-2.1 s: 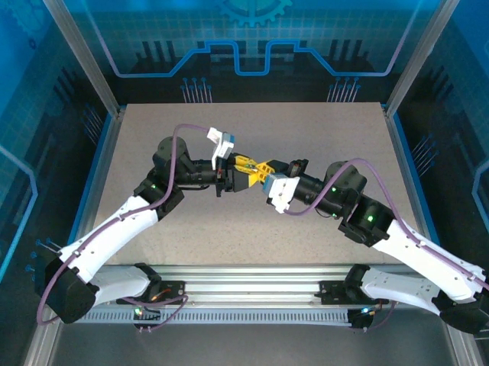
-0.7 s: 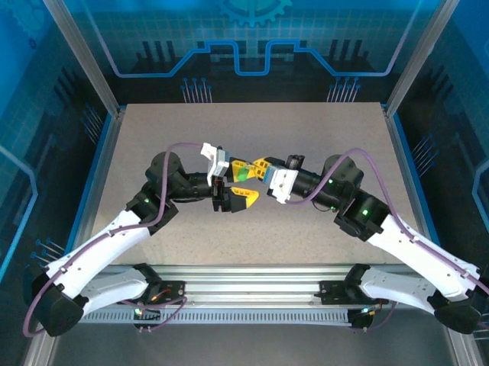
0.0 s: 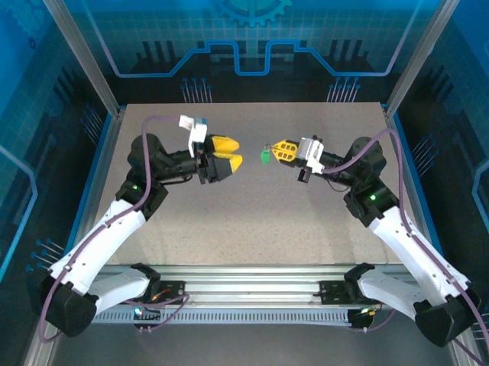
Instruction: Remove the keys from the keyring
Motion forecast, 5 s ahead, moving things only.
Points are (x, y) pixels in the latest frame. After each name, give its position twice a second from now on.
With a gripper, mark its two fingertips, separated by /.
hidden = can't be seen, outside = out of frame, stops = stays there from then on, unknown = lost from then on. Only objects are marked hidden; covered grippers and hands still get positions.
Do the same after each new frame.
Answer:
keyring with green tag: (266, 154) (263, 153) (260, 152) (260, 150) (258, 150) (260, 148) (261, 148) (260, 151) (258, 151) stops
robot's left gripper: (238, 145)/(242, 158) (243, 132)/(241, 138) (254, 135)/(248, 139) (258, 141)/(252, 145) (259, 142)/(255, 145) (258, 144)/(258, 144) (258, 141)/(258, 141) (254, 137)/(254, 138) (249, 135)/(245, 139) (243, 135)/(240, 143) (255, 139)/(250, 148)
robot's right gripper: (273, 148)/(273, 148) (266, 144)/(266, 144) (266, 144)/(266, 144) (265, 143)/(265, 143) (265, 143)/(265, 143) (265, 143)/(265, 143) (266, 141)/(266, 141) (267, 146)/(267, 146) (270, 146)/(270, 146) (268, 148)/(268, 148) (264, 147)/(264, 147)

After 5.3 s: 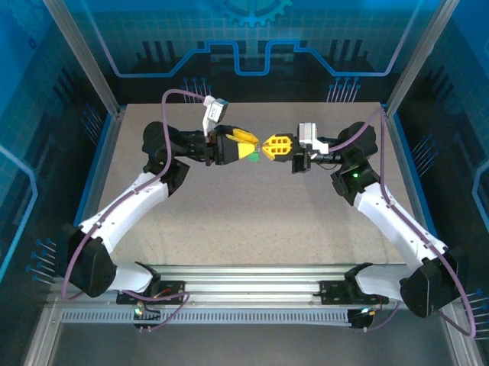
keyring with green tag: (254, 153) (255, 151) (256, 149) (254, 153) (255, 151) (250, 147) (249, 144) stops
small metal key: (264, 147) (264, 147) (264, 147) (264, 149) (263, 146) (260, 141) stops
robot's left gripper: (258, 142)/(254, 147) (257, 144)/(256, 145) (254, 137)/(254, 137) (251, 134)/(247, 137) (240, 132)/(237, 137) (239, 133)/(237, 139) (240, 130)/(240, 136) (247, 131)/(245, 136) (249, 134)/(248, 137) (249, 135)/(249, 136) (249, 132)/(249, 132)

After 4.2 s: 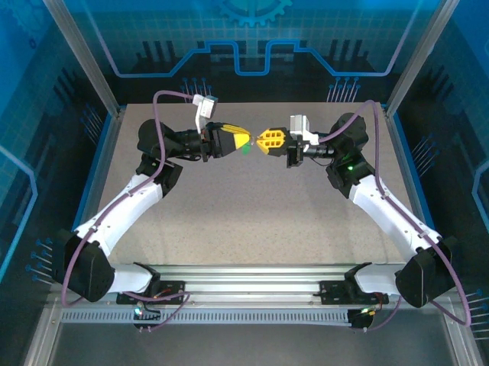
keyring with green tag: (247, 145) (246, 144) (246, 143) (248, 147) (248, 146) (245, 148) (245, 149) (247, 148) (249, 145) (247, 148) (238, 159)
small metal key: (259, 139) (258, 140) (258, 142) (259, 142) (259, 139) (256, 142) (256, 142) (257, 140) (256, 146) (259, 155) (268, 158)
robot's left gripper: (250, 134)/(249, 136) (249, 134)/(249, 134) (248, 131)/(248, 131) (248, 132)/(247, 136) (244, 133)/(243, 138) (244, 135)/(243, 139) (246, 137)/(245, 140) (247, 139)/(247, 140) (246, 135)/(246, 136) (246, 134)/(246, 134) (233, 147)/(233, 148)
robot's right gripper: (258, 141)/(258, 141) (258, 140)/(258, 140) (257, 143)/(257, 143) (258, 143)/(258, 143) (258, 141)/(258, 141) (255, 145)/(255, 145) (255, 145)/(255, 145) (255, 144)/(255, 144) (256, 144)/(256, 144) (257, 157)/(257, 157) (266, 158)/(266, 158)

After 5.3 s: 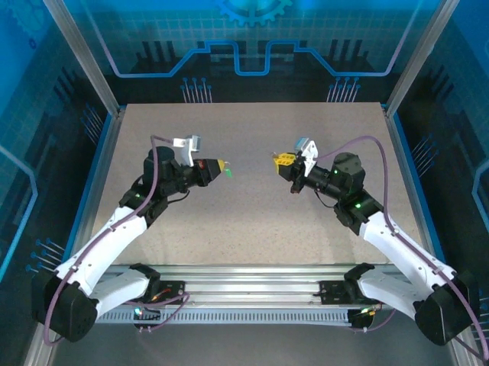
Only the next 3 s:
keyring with green tag: (228, 169) (222, 177) (216, 186) (211, 194) stops
small metal key: (277, 156) hidden hidden hidden hidden hidden (296, 189)
robot's left gripper: (222, 163)/(223, 163) (211, 189)/(211, 188) (199, 190)/(211, 185) (189, 184)/(212, 175) (179, 186)/(204, 178) (146, 182)/(174, 177) (154, 178)/(180, 176)
robot's right gripper: (275, 159)/(275, 159) (289, 178)/(289, 178) (292, 182)/(292, 182) (295, 186)/(299, 187) (303, 171)/(327, 176) (333, 170)/(361, 174) (324, 170)/(351, 170)

